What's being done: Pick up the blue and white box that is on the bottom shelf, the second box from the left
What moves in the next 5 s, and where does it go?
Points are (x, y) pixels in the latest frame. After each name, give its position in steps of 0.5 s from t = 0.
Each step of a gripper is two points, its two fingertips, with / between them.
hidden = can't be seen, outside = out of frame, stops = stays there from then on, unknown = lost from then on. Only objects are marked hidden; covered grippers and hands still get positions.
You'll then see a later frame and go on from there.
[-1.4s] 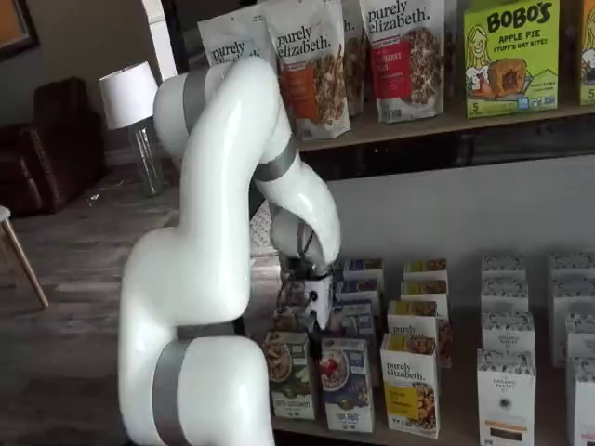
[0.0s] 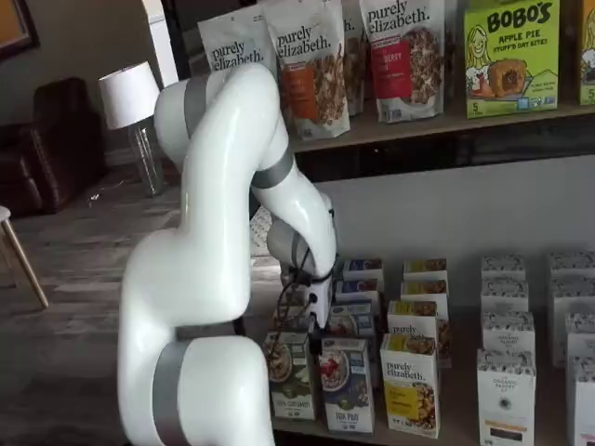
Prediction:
gripper: (316, 350)/(324, 319) (322, 351)/(329, 321) (330, 352)/(336, 323) (337, 355)/(343, 327) (340, 356)/(346, 328) (340, 359)/(346, 332) (340, 363)/(346, 337) (337, 364)/(342, 342) (336, 363)/(340, 343) stops

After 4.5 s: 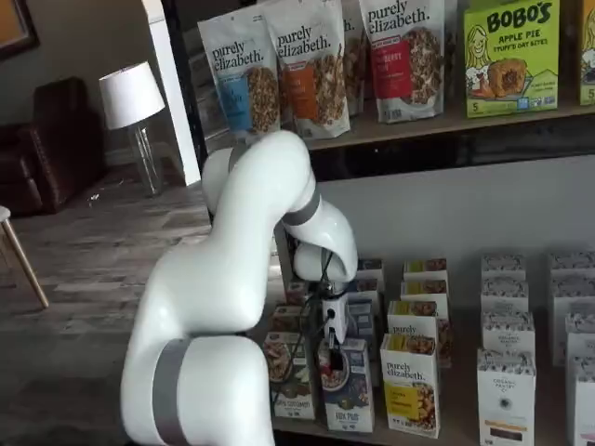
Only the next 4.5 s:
blue and white Flax Plus box: (347, 385) (347, 386) (346, 387) (343, 390) (336, 392) (329, 392) (321, 391) (311, 377) (303, 357) (297, 340)
gripper: (337, 362)/(342, 344) (337, 361)/(340, 347) (337, 362)/(340, 348) (335, 366)/(338, 352) (331, 368)/(334, 354) (320, 366)/(324, 351) (310, 366)/(315, 350) (300, 354)/(305, 338) (292, 331)/(297, 315) (283, 312)/(290, 297)

